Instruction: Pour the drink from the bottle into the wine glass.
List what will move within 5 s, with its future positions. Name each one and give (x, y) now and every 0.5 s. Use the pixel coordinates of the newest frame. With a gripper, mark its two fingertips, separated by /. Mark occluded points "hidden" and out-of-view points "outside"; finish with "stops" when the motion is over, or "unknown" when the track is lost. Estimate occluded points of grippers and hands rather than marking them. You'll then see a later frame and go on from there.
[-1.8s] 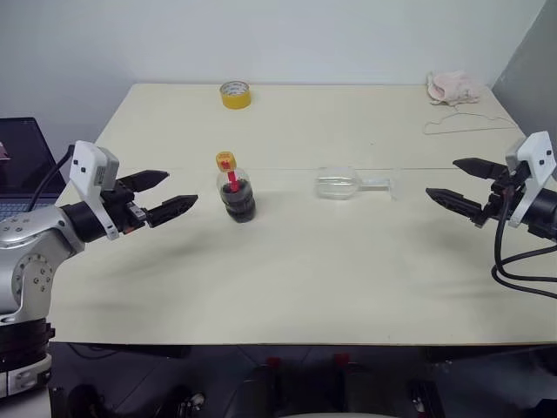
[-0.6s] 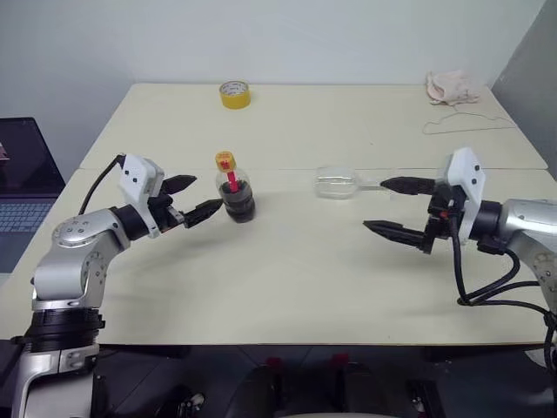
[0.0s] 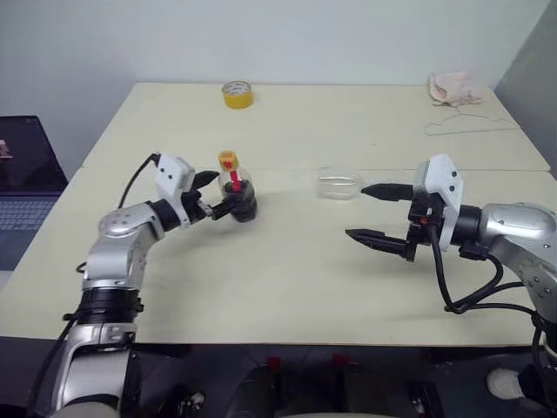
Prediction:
plastic bottle of dark drink: (236, 191) (236, 191) (238, 192) (252, 190) (277, 191) (288, 196) (300, 201) (305, 213) (309, 230) (307, 228) (302, 214)
yellow bottle cap: (227, 159) (225, 159) (228, 162) (244, 160) (272, 159) (285, 165) (299, 170) (306, 181) (313, 199) (311, 198) (302, 185)
left gripper: (219, 173)/(244, 194) (231, 170)/(258, 190) (238, 172)/(262, 186) (253, 172)/(276, 185) (279, 175)/(301, 187) (290, 181)/(312, 193) (302, 187)/(322, 199) (310, 199)/(329, 211) (318, 216)/(335, 230) (315, 213)/(331, 227) (306, 196)/(324, 208)
right gripper: (360, 191)/(345, 231) (360, 190)/(345, 230) (361, 189)/(346, 229) (354, 156)/(331, 193) (330, 126)/(298, 159) (318, 142)/(294, 165) (305, 157)/(290, 172) (302, 169)/(294, 185) (305, 187)/(305, 206) (317, 169)/(315, 205) (316, 144)/(295, 176)

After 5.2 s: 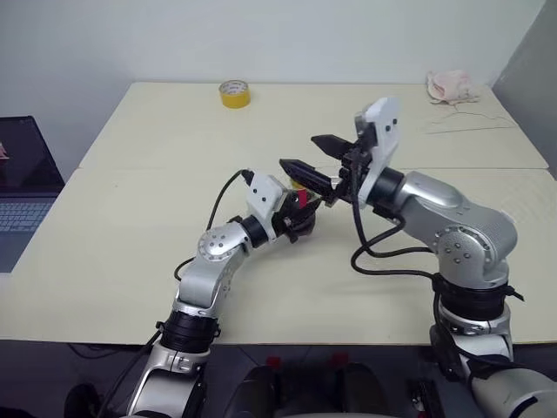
right gripper: (311, 138)/(279, 161) (307, 143)/(273, 163) (308, 145)/(273, 163) (310, 147)/(276, 165) (318, 153)/(284, 173) (325, 158)/(291, 180) (332, 162)/(299, 186) (338, 167)/(307, 193) (318, 176)/(289, 207) (313, 165)/(282, 192) (306, 154)/(274, 177)

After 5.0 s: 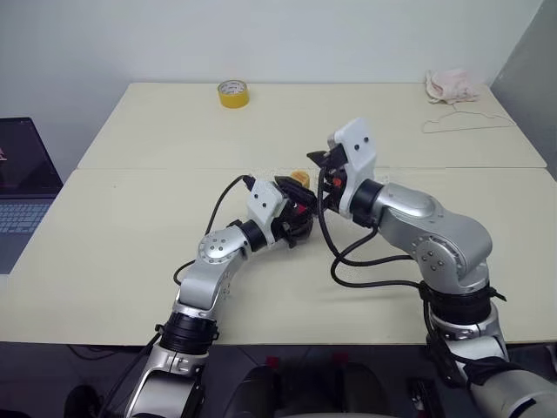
plastic bottle of dark drink: (298, 210) (298, 210) (298, 210) (298, 211) (303, 211) (303, 211) (302, 211) (277, 203) (233, 185) (207, 176) (189, 176)
yellow bottle cap: (299, 179) (298, 179) (299, 179) (301, 180) (306, 180) (307, 180) (340, 197) (381, 228) (373, 234) (372, 235) (367, 234)
clear wine glass: (355, 183) (355, 183) (355, 183) (355, 183) (355, 183) (355, 183) (355, 183) (355, 183) (354, 183) (349, 181) (343, 180)
left gripper: (300, 192)/(319, 205) (299, 192)/(319, 204) (299, 192)/(319, 204) (300, 192)/(319, 205) (305, 194)/(324, 207) (305, 194)/(324, 207) (303, 193)/(322, 206) (276, 184)/(297, 194) (224, 167)/(248, 173) (193, 159)/(217, 162) (174, 160)/(198, 162)
right gripper: (306, 154)/(274, 177) (298, 147)/(265, 167) (302, 149)/(268, 168) (305, 152)/(272, 172) (313, 155)/(280, 172) (319, 160)/(287, 178) (332, 159)/(300, 176) (346, 157)/(313, 172) (348, 157)/(317, 173) (345, 159)/(314, 176) (343, 161)/(312, 178)

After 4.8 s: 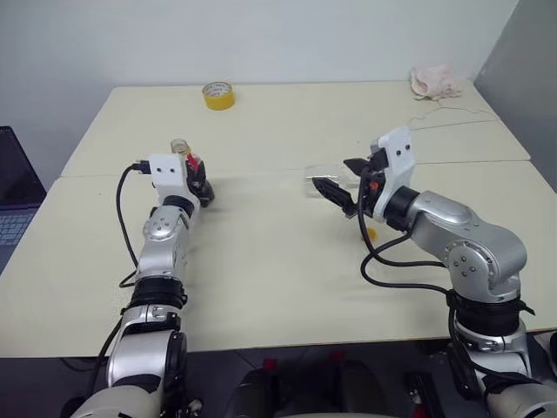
plastic bottle of dark drink: (194, 176) (181, 177) (165, 178) (178, 176) (185, 176) stops
clear wine glass: (345, 180) (341, 179) (344, 180) (344, 180) (345, 180) (346, 180) (347, 180) (348, 180) (348, 180) (346, 177) (332, 172)
left gripper: (178, 159)/(203, 161) (167, 163)/(191, 163) (158, 166)/(191, 171) (161, 164)/(201, 169) (156, 170)/(202, 179) (161, 180)/(209, 191) (186, 201)/(225, 212) (236, 219)/(263, 237) (257, 226)/(281, 248) (253, 227)/(278, 249) (251, 228)/(276, 248)
right gripper: (343, 161)/(312, 179) (342, 160)/(312, 177) (338, 157)/(307, 175) (337, 156)/(306, 174) (333, 157)/(303, 175) (330, 159)/(301, 177) (348, 164)/(320, 184) (366, 166)/(340, 190) (376, 165)/(354, 191) (375, 170)/(362, 187) (356, 175)/(350, 183)

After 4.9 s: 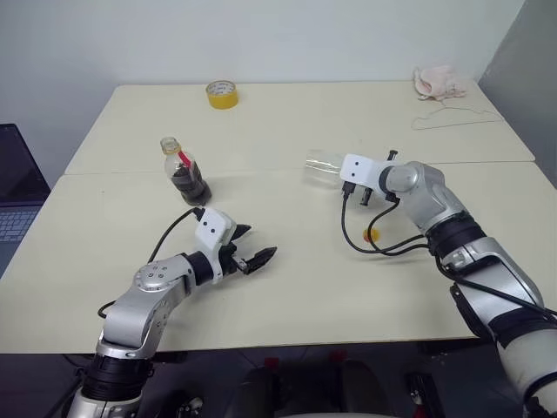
plastic bottle of dark drink: (187, 174) (187, 175) (182, 177) (183, 177) (184, 177) (189, 175) (190, 175) (190, 175) (194, 174) (197, 173) (198, 172)
clear wine glass: (344, 172) (286, 170) (252, 160) (271, 173) (290, 186) (300, 191) (300, 191) (300, 191) (304, 191) (308, 191) (309, 191)
left gripper: (252, 227)/(277, 247) (247, 230)/(272, 251) (241, 233)/(266, 255) (227, 220)/(255, 240) (213, 207)/(243, 226) (212, 202)/(243, 219) (213, 200)/(243, 218) (209, 203)/(239, 219) (189, 209)/(221, 222) (171, 197)/(208, 207) (162, 171)/(203, 179)
right gripper: (367, 173)/(362, 182) (309, 180)/(304, 188) (269, 179)/(262, 184) (282, 190)/(274, 195) (295, 201)/(287, 206) (300, 206)/(292, 209) (308, 210)/(289, 224) (327, 209)/(302, 231) (366, 194)/(346, 224) (379, 163)/(363, 202) (369, 125)/(355, 172)

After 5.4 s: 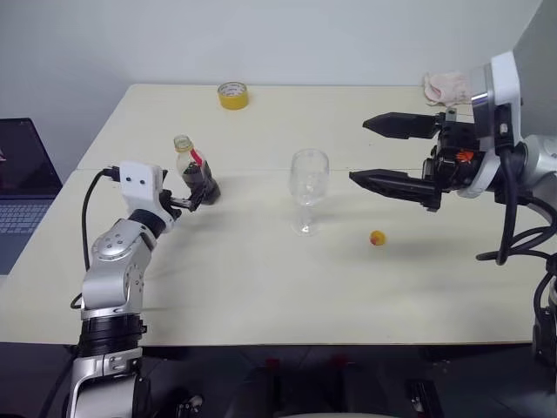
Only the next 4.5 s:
plastic bottle of dark drink: (198, 172) (198, 172) (200, 172) (207, 164) (240, 128) (257, 127) (261, 122) (265, 119) stops
left gripper: (167, 170)/(209, 179) (176, 164)/(216, 172) (183, 161)/(217, 167) (194, 152)/(220, 157) (230, 112)/(253, 127) (253, 111)/(267, 130) (265, 108)/(265, 131) (277, 106)/(270, 127) (282, 105)/(273, 125) (283, 105)/(273, 125)
right gripper: (362, 125)/(349, 175) (363, 123)/(348, 172) (363, 124)/(347, 173) (367, 131)/(350, 179) (386, 155)/(365, 197) (375, 173)/(348, 214) (364, 174)/(334, 210) (371, 175)/(339, 210) stops

